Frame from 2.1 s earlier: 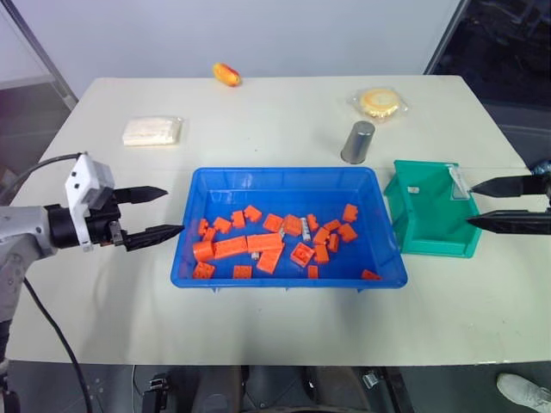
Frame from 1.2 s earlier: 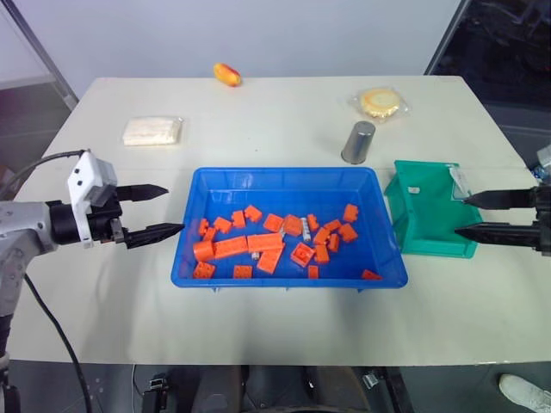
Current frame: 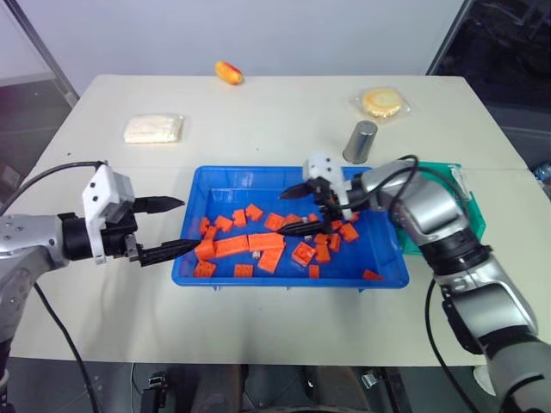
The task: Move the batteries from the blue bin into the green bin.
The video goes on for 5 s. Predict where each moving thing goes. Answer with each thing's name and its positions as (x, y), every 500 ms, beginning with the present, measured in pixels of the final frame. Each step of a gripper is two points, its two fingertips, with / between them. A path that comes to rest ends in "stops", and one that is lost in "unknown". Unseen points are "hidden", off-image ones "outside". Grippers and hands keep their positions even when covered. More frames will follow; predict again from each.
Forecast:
grey battery: (256, 248) (255, 248) (255, 248) (255, 247) (255, 245) (254, 243) (254, 242) (254, 242) (255, 239) stops
long orange brick: (265, 242) (265, 242) (264, 242) (270, 215) (276, 188) hidden (290, 197) (290, 198) (292, 198) hidden hidden
left gripper: (185, 203)/(201, 241) (188, 199)/(205, 238) (189, 196)/(209, 235) (189, 196)/(208, 234) (188, 196)/(208, 234) (188, 196)/(208, 233) (188, 196)/(208, 233) (190, 198)/(210, 234) stops
right gripper: (278, 196)/(276, 231) (270, 207)/(268, 242) (265, 220)/(266, 256) (273, 202)/(271, 224) (277, 182)/(273, 203) (255, 200)/(253, 232) (245, 218)/(245, 257) (247, 225)/(246, 260) (248, 225)/(247, 249) (252, 218)/(249, 249) (254, 213)/(251, 249)

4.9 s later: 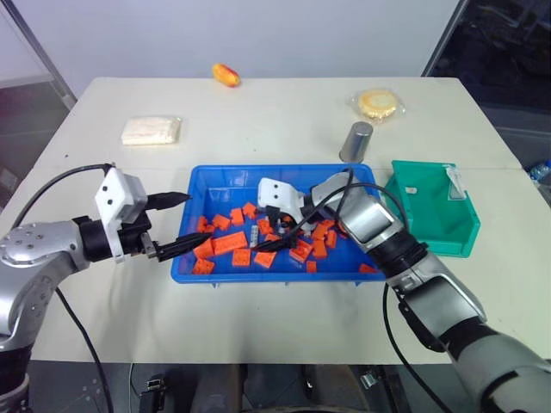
grey battery: (254, 237) (254, 239) (255, 241) (322, 145) (451, 167) (447, 185) (443, 203) hidden hidden hidden hidden
grey battery: (307, 225) hidden hidden (316, 227) (313, 226) (314, 226) (315, 226) (315, 226) (316, 226) stops
square orange brick: hidden hidden hidden (306, 225) (302, 225) (303, 225) (304, 225) (304, 225) (303, 226) (311, 206) (323, 174)
left gripper: (192, 196)/(213, 233) (191, 196)/(212, 233) (190, 195)/(212, 232) (214, 187)/(230, 226) (253, 157)/(266, 195) (239, 169)/(252, 207) (226, 180)/(239, 220) (218, 187)/(233, 228) stops
right gripper: (255, 213)/(251, 249) (253, 220)/(251, 252) (251, 228)/(251, 256) (318, 133)/(310, 162) (451, 156)/(432, 179) (403, 168)/(386, 194) (355, 179)/(340, 209) (311, 204)/(301, 234) (302, 213)/(293, 237) (309, 195)/(301, 211) (315, 169)/(305, 189)

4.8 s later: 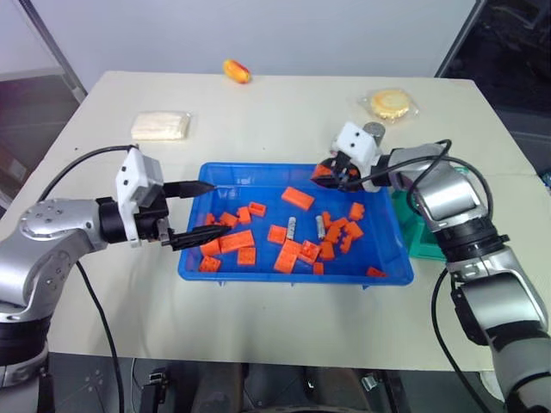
grey battery: (291, 228) (291, 226) (290, 224) (291, 223) (290, 223) (289, 222) (353, 148) (396, 193) (422, 220) hidden hidden
square orange brick: (323, 174) hidden hidden hidden hidden (323, 188) (327, 188) (324, 188) stops
left gripper: (215, 187)/(232, 228) (217, 186)/(234, 227) (218, 185)/(235, 226) (219, 185)/(236, 226) (217, 186)/(232, 228) (212, 190)/(227, 231) (230, 176)/(246, 219) (246, 168)/(259, 209) (251, 167)/(263, 206) (242, 174)/(256, 212) (239, 177)/(255, 215)
right gripper: (320, 163)/(311, 179) (306, 178)/(296, 203) (295, 193)/(285, 226) (297, 202)/(287, 235) (294, 205)/(286, 235) (291, 208)/(284, 233) (355, 135)/(342, 161) (421, 161)/(400, 190) (417, 179)/(394, 210) (339, 193)/(321, 221) (319, 211)/(303, 235)

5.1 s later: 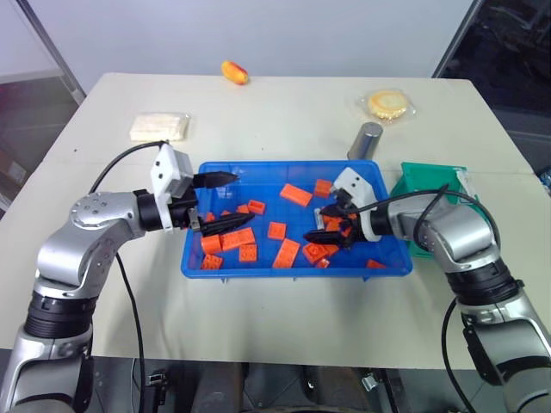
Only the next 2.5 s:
grey battery: (319, 219) (317, 218) (312, 218) hidden hidden (466, 199)
left gripper: (238, 176)/(255, 215) (238, 176)/(256, 214) (239, 178)/(257, 215) (246, 170)/(261, 207) (252, 162)/(266, 200) (255, 152)/(269, 192)
right gripper: (319, 212)/(302, 236) (324, 207)/(306, 232) (313, 212)/(305, 225) (360, 199)/(346, 216) (408, 187)/(387, 207) (447, 176)/(418, 202)

